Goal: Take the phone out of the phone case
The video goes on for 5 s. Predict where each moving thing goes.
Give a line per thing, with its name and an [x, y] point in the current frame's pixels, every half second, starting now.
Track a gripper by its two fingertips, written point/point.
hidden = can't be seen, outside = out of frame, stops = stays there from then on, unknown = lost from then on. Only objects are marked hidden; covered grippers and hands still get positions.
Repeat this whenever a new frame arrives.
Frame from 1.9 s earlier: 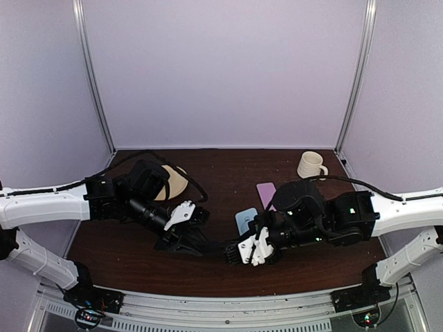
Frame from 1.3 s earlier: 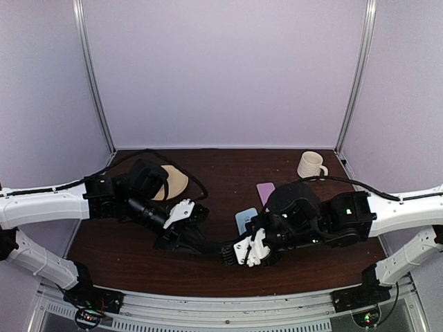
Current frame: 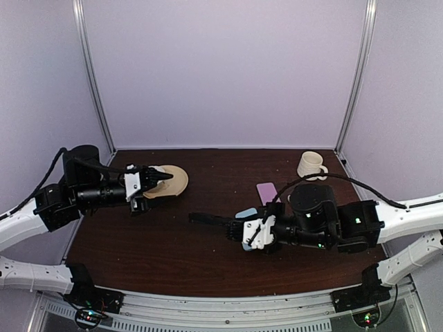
black phone: [215, 221] [221, 198] [221, 203] [214, 213] [209, 215] [206, 219] [206, 228] [206, 236] [208, 240] [205, 246] [204, 246]
black phone case: [215, 221] [221, 198] [221, 203] [214, 214] [209, 216] [205, 220] [205, 229] [205, 237] [207, 241] [203, 247] [202, 248]
robot's left gripper: [171, 177]/[175, 196] [176, 195]/[176, 211] [181, 205]/[177, 225] [183, 210]/[178, 229] [183, 210]/[178, 230] [186, 213]/[182, 228] [187, 217]/[186, 221] [187, 236]/[186, 240] [191, 233]/[190, 236] [188, 246]/[187, 248] [186, 242]/[185, 244]
robot's right gripper: [236, 224]/[236, 221] [247, 204]/[247, 201] [244, 210]/[245, 207] [239, 219]/[240, 216] [234, 222]/[234, 219] [225, 223]/[226, 221] [222, 227]/[222, 224] [226, 241]/[236, 200] [238, 234]/[251, 196] [214, 234]/[225, 197] [191, 247]/[201, 221]

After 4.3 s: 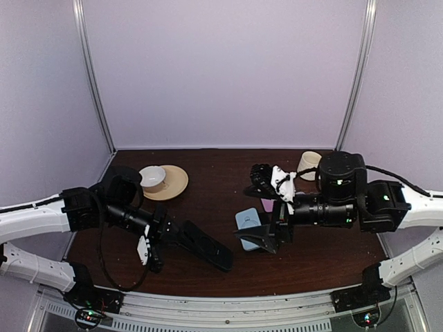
black phone: [206, 246] [204, 246] [203, 246] [202, 247] [201, 248] [202, 248] [203, 247] [204, 245] [206, 243] [218, 241] [243, 232]
robot's right gripper: [234, 233]/[244, 194] [197, 242]/[208, 214] [184, 250]/[193, 225] [179, 249]/[189, 225] [179, 248]/[189, 223] [177, 245]/[185, 225] [178, 242]/[186, 223] [179, 239]/[188, 222] [185, 233]/[194, 216] [198, 232]/[210, 217] [223, 218]/[238, 204]

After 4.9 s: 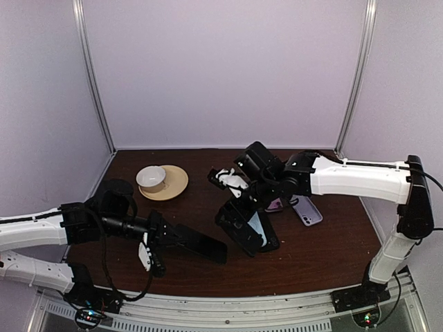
black phone: [239, 232] [268, 235] [297, 239] [305, 243] stops
black phone case: [200, 243] [200, 243] [200, 243] [201, 244] [202, 248] [202, 251] [201, 252] [201, 252] [206, 245] [221, 218] [236, 194]
robot's left gripper: [185, 239]/[184, 241] [186, 239]/[184, 241] [186, 239]/[185, 241] [186, 239]/[185, 241] [187, 242]/[186, 244] [187, 246]/[186, 248] [187, 247]/[186, 249] [187, 247]/[186, 249] [189, 243]/[185, 250] [193, 219]/[188, 236] [187, 189]/[187, 220]
robot's right gripper: [218, 221]/[232, 207] [268, 222]/[286, 209] [290, 230]/[308, 218] [281, 231]/[302, 218] [238, 233]/[252, 212] [207, 260]/[214, 233] [199, 268]/[204, 242] [198, 266]/[202, 245] [198, 264]/[203, 244] [216, 227]/[228, 211] [226, 191]/[244, 183]

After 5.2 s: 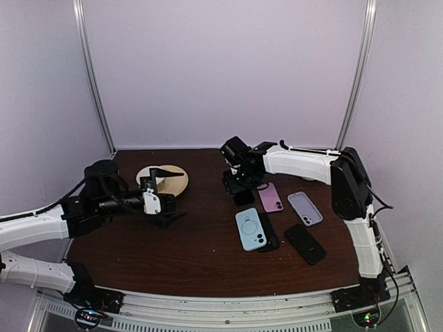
robot's left gripper: [182, 174]/[187, 211] [166, 140]/[184, 168] [163, 143]/[182, 169] [163, 147]/[181, 173] [165, 146]/[182, 173] [168, 148]/[184, 176] [168, 150]/[183, 178] [170, 151]/[184, 180] [181, 162]/[191, 192] [185, 166]/[192, 197] [182, 164]/[190, 196]
robot's right gripper: [230, 191]/[248, 184] [237, 197]/[255, 193] [233, 196]/[255, 192] [237, 196]/[261, 188] [238, 227]/[263, 213] [239, 234]/[265, 221] [242, 237]/[263, 226] [244, 237]/[263, 226] [243, 215]/[259, 206] [236, 235]/[263, 224] [237, 248]/[263, 235]

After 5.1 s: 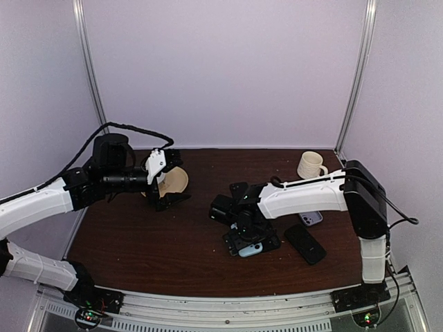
phone in light blue case: [246, 236] [246, 236] [245, 229] [238, 220] [230, 210] [226, 212] [224, 212] [213, 204] [204, 205] [199, 198] [198, 197]
robot's left gripper: [182, 163]/[190, 195] [181, 164]/[189, 195] [184, 169]/[194, 196] [183, 193]/[201, 196] [200, 199]/[211, 194] [212, 196]/[213, 195] [211, 196]/[212, 195] [200, 188]/[200, 189] [194, 202]/[193, 205] [192, 196]/[192, 199] [192, 195]/[191, 198]
robot's right gripper: [237, 248]/[262, 235] [241, 245]/[259, 236] [241, 238]/[259, 229] [236, 231]/[254, 222] [228, 224]/[245, 214] [225, 227]/[242, 215] [225, 213]/[249, 197] [242, 206]/[265, 194] [239, 191]/[262, 208] [210, 192]/[222, 219] [201, 195]/[202, 200]

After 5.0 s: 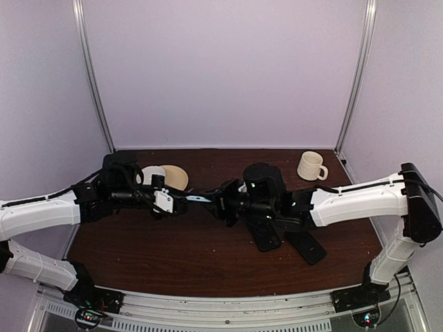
phone in light blue case: [198, 197] [197, 192] [204, 185] [211, 179] [216, 197] [215, 210] [214, 209] [213, 211] [215, 218] [216, 229] [215, 244]
robot's left gripper: [192, 196]/[192, 199] [191, 190]/[188, 210] [185, 187]/[182, 213] [174, 168]/[175, 190] [176, 178]/[172, 196] [178, 189]/[171, 204] [182, 200]/[175, 212] [185, 209]/[180, 217] [186, 219]/[183, 224] [187, 234]/[184, 239] [185, 254]/[181, 258]
robot's right gripper: [201, 195]/[202, 201] [199, 195]/[200, 198] [206, 196]/[208, 197] [225, 193]/[227, 192] [237, 208]/[238, 206] [239, 218]/[239, 216] [237, 217]/[237, 215] [236, 217]/[236, 215] [239, 225]/[238, 222] [241, 234]/[240, 232] [239, 245]/[237, 243]

